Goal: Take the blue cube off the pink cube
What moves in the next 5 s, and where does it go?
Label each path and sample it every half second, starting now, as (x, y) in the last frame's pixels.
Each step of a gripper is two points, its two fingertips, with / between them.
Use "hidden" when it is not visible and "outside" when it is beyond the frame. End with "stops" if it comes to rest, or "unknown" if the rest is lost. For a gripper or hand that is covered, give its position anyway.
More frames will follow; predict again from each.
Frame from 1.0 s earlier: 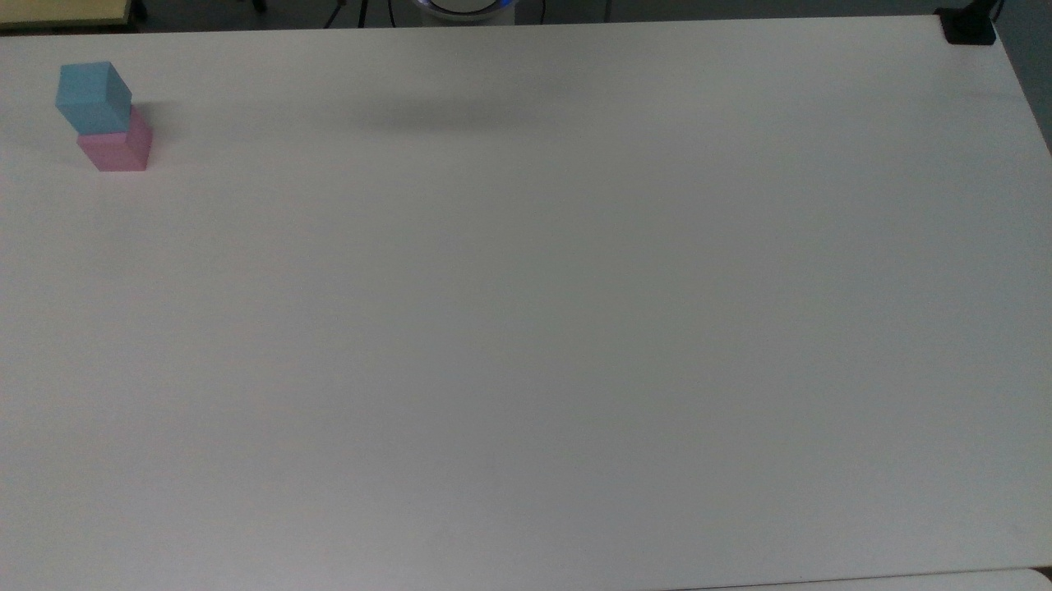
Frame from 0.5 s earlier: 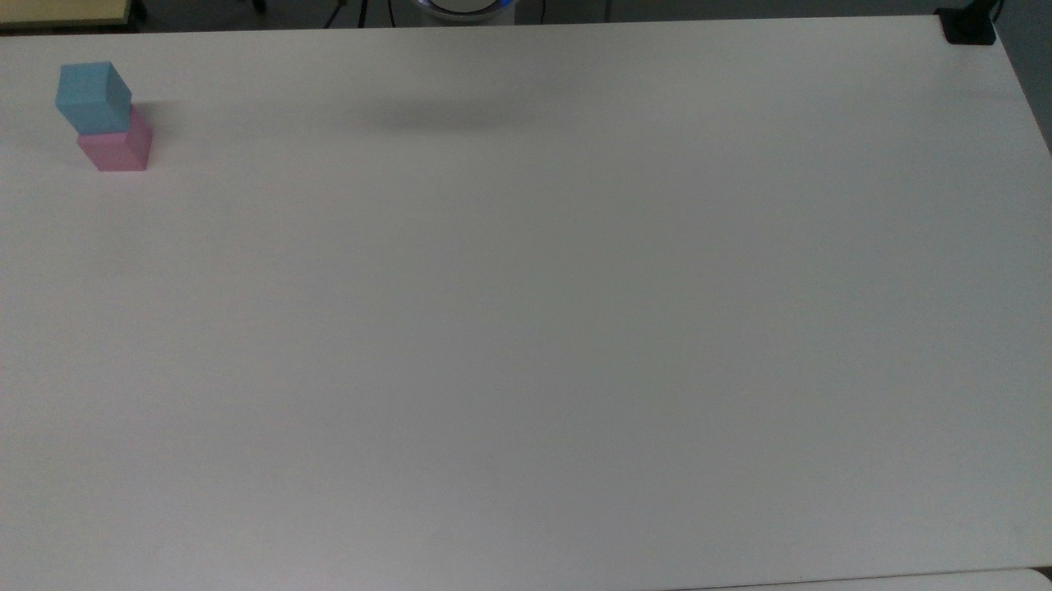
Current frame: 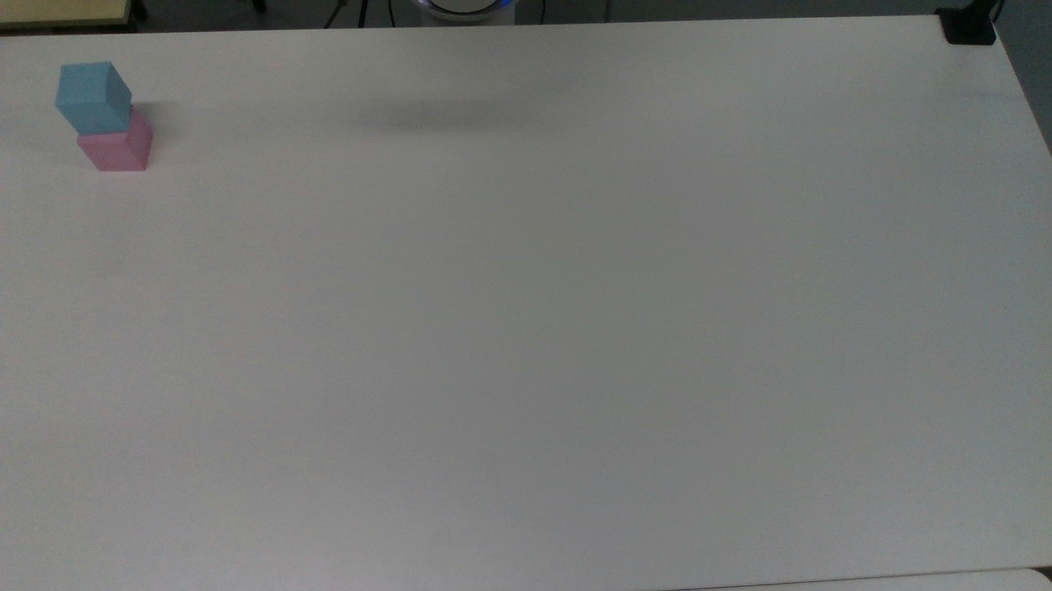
blue cube: (94, 99) (94, 99) (94, 99) (94, 99) (94, 99) (94, 99) (94, 99) (94, 98) (100, 97) (89, 76) (152, 144)
black robot gripper: outside outside outside outside outside (16, 34)/(106, 30) (49, 73)/(131, 64) (51, 90)/(130, 84) (67, 90)/(128, 92) (55, 64)/(115, 70) (118, 131)/(178, 139)

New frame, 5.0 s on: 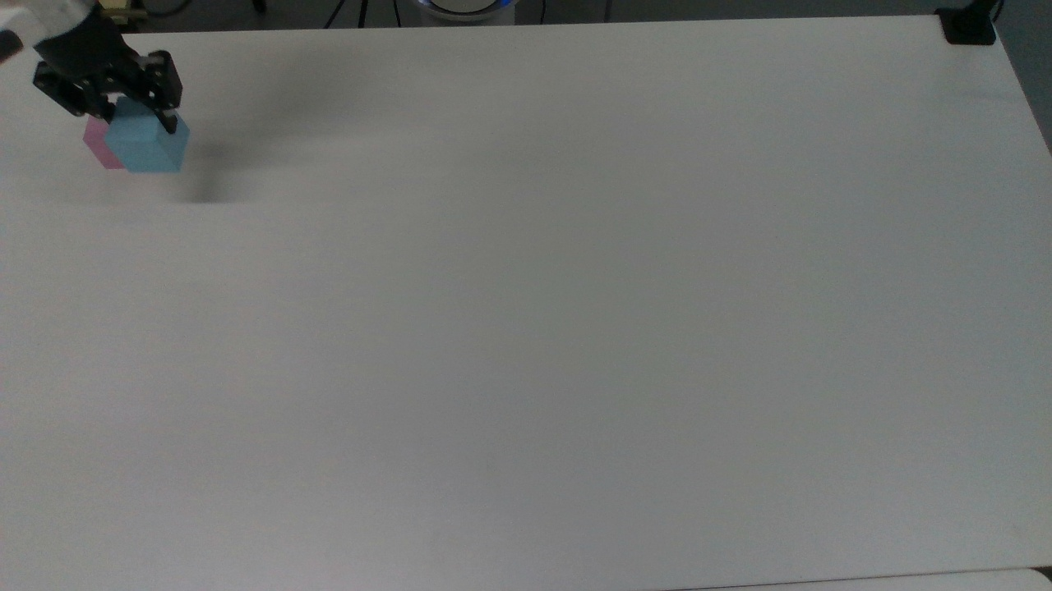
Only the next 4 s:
blue cube: (146, 136) (204, 214) (224, 236) stops
black robot gripper: (112, 123)/(173, 131) (172, 204)/(228, 210) (192, 226)/(251, 231) (172, 226)/(253, 223) (133, 62)/(220, 66) outside outside outside outside

